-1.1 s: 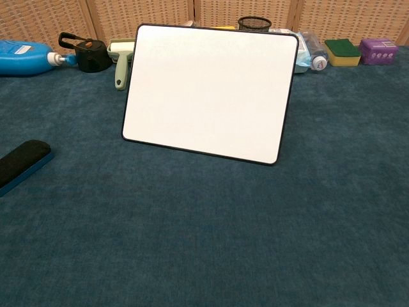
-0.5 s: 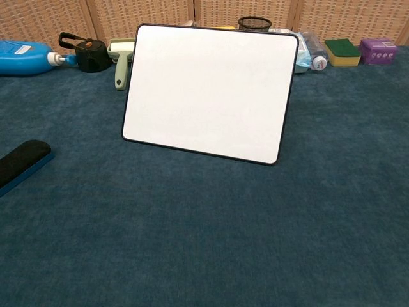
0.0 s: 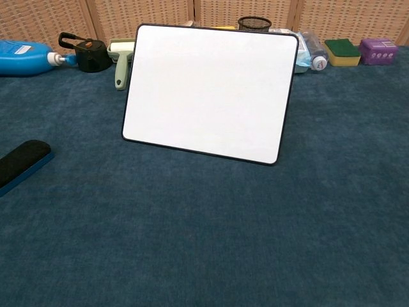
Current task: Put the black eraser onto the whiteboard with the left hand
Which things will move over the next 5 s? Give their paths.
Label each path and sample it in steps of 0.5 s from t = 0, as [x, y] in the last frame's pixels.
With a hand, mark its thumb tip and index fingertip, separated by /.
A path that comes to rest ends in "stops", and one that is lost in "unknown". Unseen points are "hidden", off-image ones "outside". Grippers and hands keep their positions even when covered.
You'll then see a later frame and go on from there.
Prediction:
black eraser with blue base: [15, 169] [15, 169] [15, 169] [15, 169] [16, 167] [28, 148] [73, 93] [122, 74] [141, 58] [157, 61] [158, 75]
left robot hand: outside outside [0, 168]/[49, 146] [0, 176]/[54, 161] [0, 178]/[47, 171] [9, 162]/[44, 150] [54, 115]/[87, 88] [109, 97]/[137, 61] [132, 81]/[158, 47] [151, 83]/[174, 50] [151, 86]/[180, 47]

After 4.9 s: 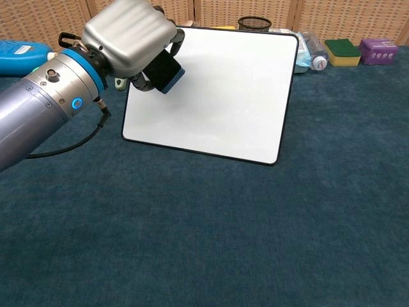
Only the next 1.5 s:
black eraser with blue base: [157, 65] [163, 104] stops
left robot hand: [151, 86]/[173, 54] [152, 82]/[200, 20] [113, 75]/[146, 3] [52, 76]/[67, 0]

